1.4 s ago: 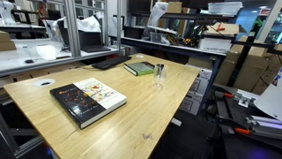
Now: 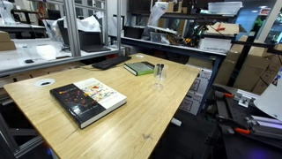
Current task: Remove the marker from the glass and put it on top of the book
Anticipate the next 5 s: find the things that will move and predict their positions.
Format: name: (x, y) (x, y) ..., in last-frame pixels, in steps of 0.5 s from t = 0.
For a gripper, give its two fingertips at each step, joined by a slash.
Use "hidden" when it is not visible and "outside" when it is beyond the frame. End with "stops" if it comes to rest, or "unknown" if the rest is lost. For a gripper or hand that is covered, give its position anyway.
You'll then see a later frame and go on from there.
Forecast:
black robot gripper: outside outside (162, 20)/(179, 23) (161, 25)/(177, 28) (158, 35)/(174, 38) (156, 43)/(173, 46) (158, 44)/(174, 48) (159, 44)/(174, 49) (160, 51)/(176, 56) (160, 56)/(176, 60) (159, 61)/(175, 64)

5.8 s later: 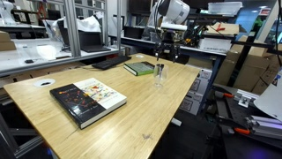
blue marker: (161, 72) (161, 72) (161, 72) (161, 72) (160, 71) (159, 71) (159, 71) (159, 70) (159, 70) (157, 69) (159, 58)
clear wine glass: (160, 76) (160, 76) (160, 76) (160, 76) (162, 76) (161, 76) (161, 75) (161, 75) (159, 75) (155, 73) (155, 73)
black robot gripper: (157, 60)/(174, 62) (155, 62)/(172, 65) (155, 64)/(169, 66) (156, 65)/(165, 67) (158, 66)/(162, 67) (158, 66)/(161, 66) (158, 65)/(161, 66) (158, 65)/(161, 66) (158, 65)/(161, 65) (157, 65)/(160, 65) (160, 54)/(162, 55)

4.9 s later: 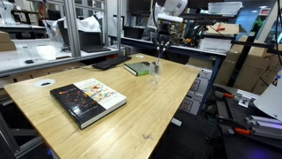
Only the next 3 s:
blue marker: (158, 61) (165, 39) (161, 45) (155, 52) (147, 61) (144, 64) (143, 67)
black robot gripper: (159, 57)/(161, 57) (165, 35)/(168, 36) (161, 41)/(163, 42) (153, 49)/(156, 50) (145, 59)/(148, 60) (142, 63)/(147, 64) (140, 66)/(146, 67)

